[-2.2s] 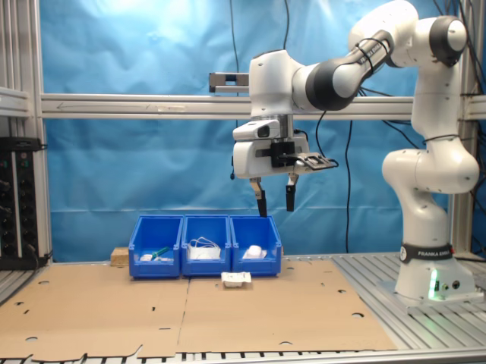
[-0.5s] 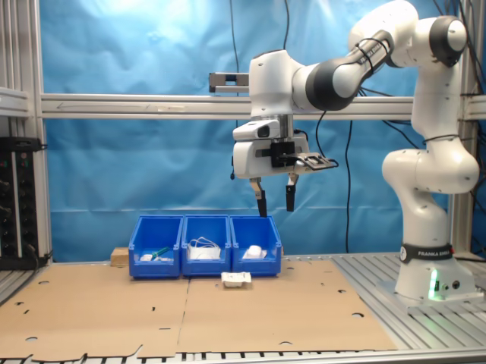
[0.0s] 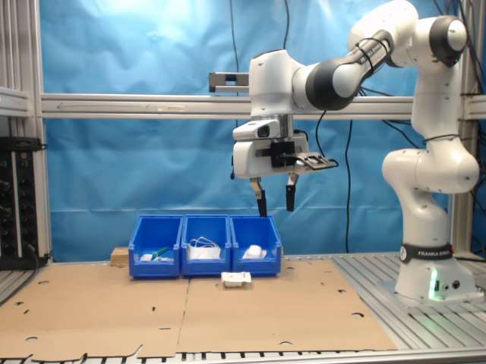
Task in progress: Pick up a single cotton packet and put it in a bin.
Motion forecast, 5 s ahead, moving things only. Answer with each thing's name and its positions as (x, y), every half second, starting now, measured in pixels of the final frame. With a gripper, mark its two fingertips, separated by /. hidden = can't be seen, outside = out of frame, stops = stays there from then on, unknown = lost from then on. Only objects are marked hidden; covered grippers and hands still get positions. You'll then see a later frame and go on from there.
gripper: (263, 217)/(289, 212) (263, 217)/(289, 212) (263, 217)/(289, 212) (263, 217)/(289, 212) (249, 214)/(277, 209) (227, 210)/(256, 207) (217, 219)/(245, 215) (218, 227)/(246, 223) (220, 231)/(247, 228) (217, 238)/(245, 236) (224, 261)/(251, 258)

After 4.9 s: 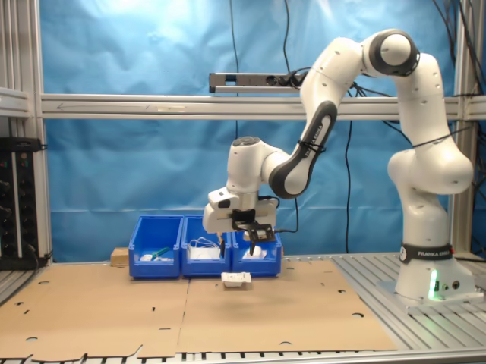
gripper: (223, 258)/(250, 255) (225, 269)/(252, 267) (225, 274)/(251, 273) (223, 276)/(249, 276) (221, 278)/(247, 278) stops

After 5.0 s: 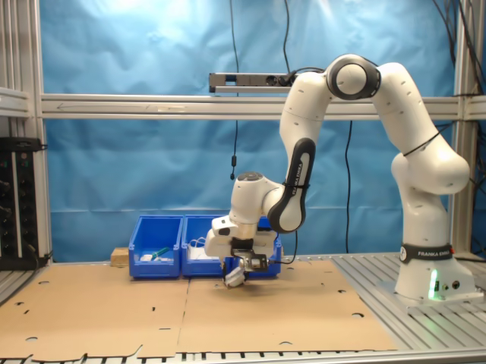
white cotton packet: (235, 277) (237, 274) (237, 270) (238, 266) (235, 255) (232, 242) (238, 219) (250, 212) stops
gripper: (223, 279)/(246, 280) (230, 279)/(237, 279) (232, 279)/(235, 279) (232, 276)/(236, 276) (228, 262)/(232, 263) (226, 248)/(230, 248) (231, 228)/(235, 229) (244, 221)/(248, 222) (246, 218)/(250, 218) stops

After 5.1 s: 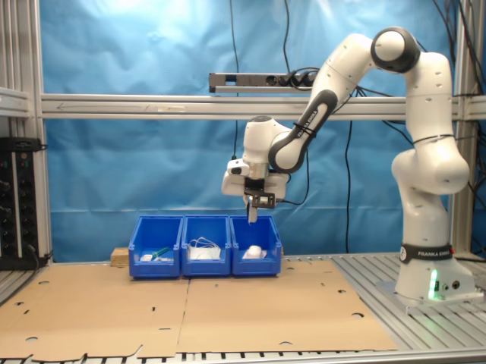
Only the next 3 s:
white cotton packet: (253, 211) (251, 231) (254, 241) (257, 251) (258, 255) stops
gripper: (249, 219)/(252, 219) (249, 218)/(253, 219) (243, 218)/(260, 219) stops

